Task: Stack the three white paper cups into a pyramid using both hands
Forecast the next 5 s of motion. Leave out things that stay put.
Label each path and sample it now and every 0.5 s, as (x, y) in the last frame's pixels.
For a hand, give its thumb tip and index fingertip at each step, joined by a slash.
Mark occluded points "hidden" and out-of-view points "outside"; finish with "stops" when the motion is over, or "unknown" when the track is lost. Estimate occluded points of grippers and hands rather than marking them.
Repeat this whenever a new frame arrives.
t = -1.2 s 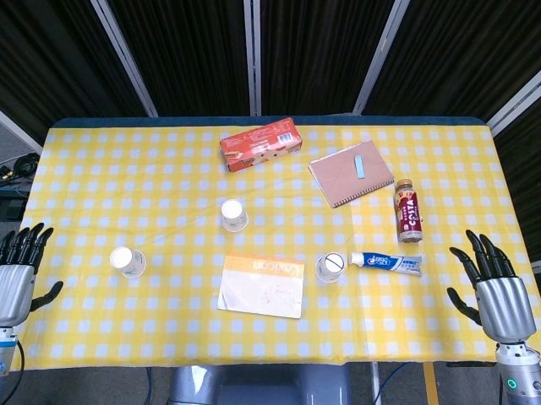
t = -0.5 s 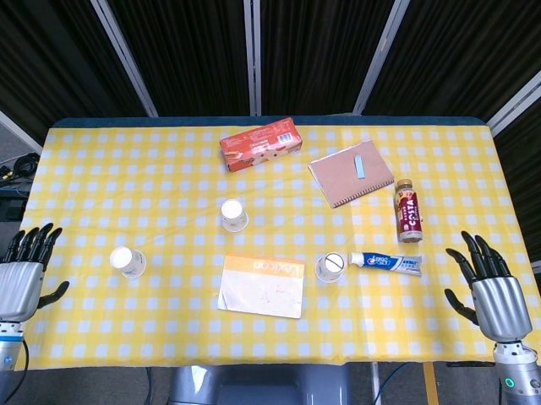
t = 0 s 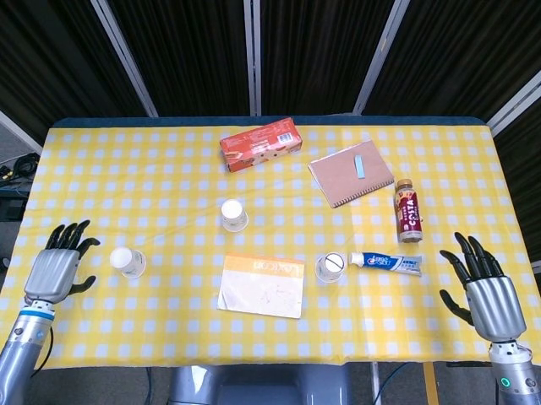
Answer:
white paper cup: (128, 262) (129, 261) (134, 252) (148, 227) (172, 207) (196, 206) (215, 211) (221, 213) stops
white paper cup: (234, 215) (234, 215) (234, 215) (234, 215) (234, 215) (234, 215) (241, 217) (247, 219) stops
left robot hand: (94, 277)/(99, 243) (113, 270)/(121, 242) (124, 259)/(133, 235) (137, 233)/(147, 210) (162, 212)/(171, 190) (187, 210)/(196, 188) (207, 214)/(216, 193) (201, 221)/(211, 191) (180, 230)/(190, 184) (115, 252)/(115, 203) (91, 262)/(87, 211)
right robot hand: (441, 291)/(440, 251) (441, 290)/(441, 251) (442, 290)/(442, 250) (445, 287)/(445, 248) (448, 284)/(450, 245) (449, 283)/(452, 244) (450, 284)/(453, 244) (449, 287)/(451, 246) (445, 291)/(446, 249) (411, 299)/(405, 257) (367, 291)/(356, 252)

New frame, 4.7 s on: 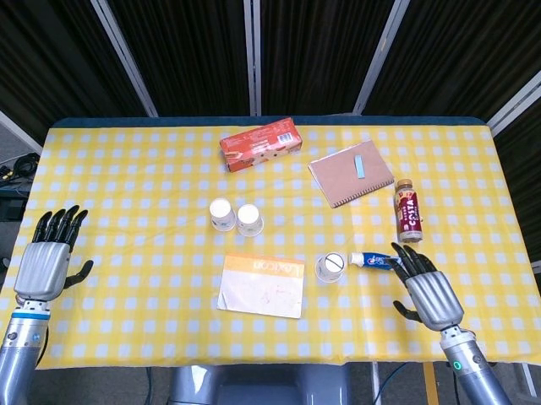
white paper cup with black line: (330, 267) (330, 267) (330, 267) (327, 265) (312, 249) (278, 230) (244, 217) (232, 208) stops
left robot hand: (91, 262)/(86, 211) (91, 262)/(87, 211) (91, 262)/(87, 211) (91, 261)/(87, 211) (88, 260)/(83, 209) (85, 257)/(78, 206) (81, 255)/(74, 204) (80, 254)/(73, 203) (80, 255)/(73, 203) (79, 255)/(71, 203) (76, 258)/(67, 205)
right robot hand: (395, 302)/(385, 260) (348, 284)/(336, 247) (336, 279)/(325, 251) (334, 275)/(324, 250) (320, 260)/(309, 236) (287, 240)/(276, 216) (251, 225)/(239, 202) (238, 218)/(225, 195) (237, 222)/(220, 193) (244, 222)/(225, 186) (292, 229)/(275, 185)

